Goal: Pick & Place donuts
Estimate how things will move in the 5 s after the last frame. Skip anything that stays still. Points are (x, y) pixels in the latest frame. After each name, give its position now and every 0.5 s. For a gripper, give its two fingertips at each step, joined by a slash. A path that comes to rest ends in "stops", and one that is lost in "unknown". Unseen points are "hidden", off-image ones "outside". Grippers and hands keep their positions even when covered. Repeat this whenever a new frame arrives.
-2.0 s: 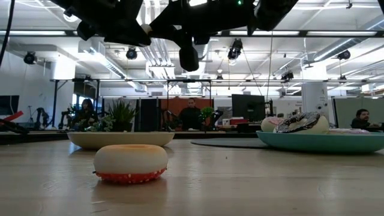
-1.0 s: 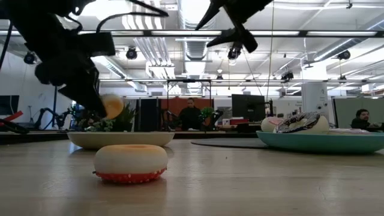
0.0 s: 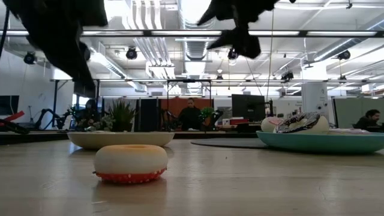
red-frosted donut with sprinkles: (130, 164) (130, 164) (130, 164) (130, 161) (133, 146) (108, 154) (103, 156) (113, 137) (126, 63) hidden hidden
robot's left gripper: (91, 89)/(89, 85) (60, 66)/(60, 57) (35, 75)/(31, 68) (33, 82)/(28, 79) (35, 82)/(29, 79) (33, 91)/(28, 89) (32, 91)/(27, 89) (34, 91)/(30, 88) (37, 79)/(36, 72) (68, 11)/(67, 0) outside
robot's right gripper: (197, 28)/(206, 49) (195, 65)/(194, 91) (131, 93)/(137, 108) (114, 140)/(126, 138) (136, 177)/(146, 168) (127, 108)/(140, 109) (114, 141)/(129, 143) (128, 163)/(139, 164) (122, 97)/(122, 97) (147, 0)/(147, 0) outside

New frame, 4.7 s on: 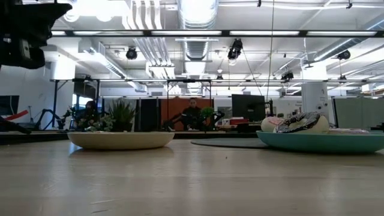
robot's left gripper: (67, 1)/outside outside outside outside outside outside outside outside outside outside outside

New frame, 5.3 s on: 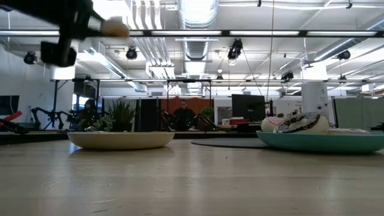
red-frosted donut with sprinkles: (115, 29) (122, 109) hidden hidden hidden hidden (137, 130) (136, 115) (135, 111) (143, 80) (137, 39)
cream plate: (121, 140) (121, 140) (121, 140) (121, 140) (121, 140) (121, 140) (121, 140) (121, 140) (126, 140) (130, 140) (130, 140)
robot's left gripper: (119, 27)/(119, 25) (118, 97)/(122, 92) (121, 121)/(128, 115) (125, 111)/(129, 107) (128, 118)/(127, 120) (132, 133)/(130, 137) (137, 130)/(137, 130) (150, 94)/(150, 94) (131, 109)/(131, 109) (145, 84)/(145, 84) (128, 19)/(128, 19)
robot's right gripper: outside outside outside outside outside/(206, 1) (200, 4)/(208, 6) (204, 7)/(212, 9) (205, 5)/(213, 7) (206, 4)/(212, 7) (206, 13)/(212, 15) (164, 7)/(166, 12)

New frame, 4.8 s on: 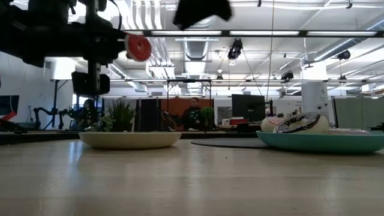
red-frosted donut with sprinkles: (138, 47) (136, 28) (134, 10) (136, 4) (139, 8) (154, 38) (164, 71) (147, 101) (134, 122) (143, 132) (141, 134)
robot's left gripper: (140, 42)/(140, 42) (124, 1)/(124, 1) outside outside (138, 1)/(138, 1) (146, 13)/outside (123, 27)/(121, 9) (106, 2)/outside outside outside outside
robot's right gripper: (178, 25)/(183, 29) outside outside outside/(145, 2) outside/(143, 2) (150, 10)/(150, 11) (168, 69)/(169, 70) (158, 102)/(159, 103) (139, 122)/(140, 122) (145, 124)/(150, 125) (150, 105)/(160, 105)

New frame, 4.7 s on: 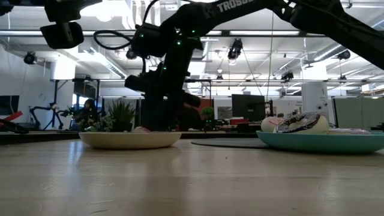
robot's left gripper: outside (87, 7)/outside (94, 25)/(92, 10) (81, 8)/outside (88, 18)/(79, 1) (93, 22)/(84, 8) (89, 45)/(83, 32) (87, 52)/(81, 39) (84, 50)/(77, 37) (79, 48)/(71, 34) (77, 47)/(68, 32)
robot's right gripper: (150, 127)/(159, 129) (152, 89)/(160, 89) (207, 39)/(212, 45) outside/(250, 4) outside/(271, 11) (303, 20)/(299, 31) (310, 40)/(305, 51) (309, 40)/(304, 51) (303, 45)/(299, 55) (299, 50)/(296, 60) (299, 51)/(296, 60)

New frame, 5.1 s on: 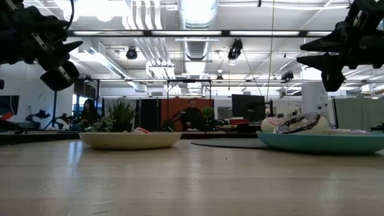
robot's left gripper: (76, 46)/(67, 32) (90, 54)/(81, 49) (93, 58)/(86, 55) (95, 54)/(88, 51) stops
robot's right gripper: (299, 51)/(296, 60) (299, 51)/(296, 60) (299, 51)/(296, 60) (299, 50)/(296, 60) (299, 51)/(296, 60) (313, 38)/(306, 44) (308, 49)/(301, 52) stops

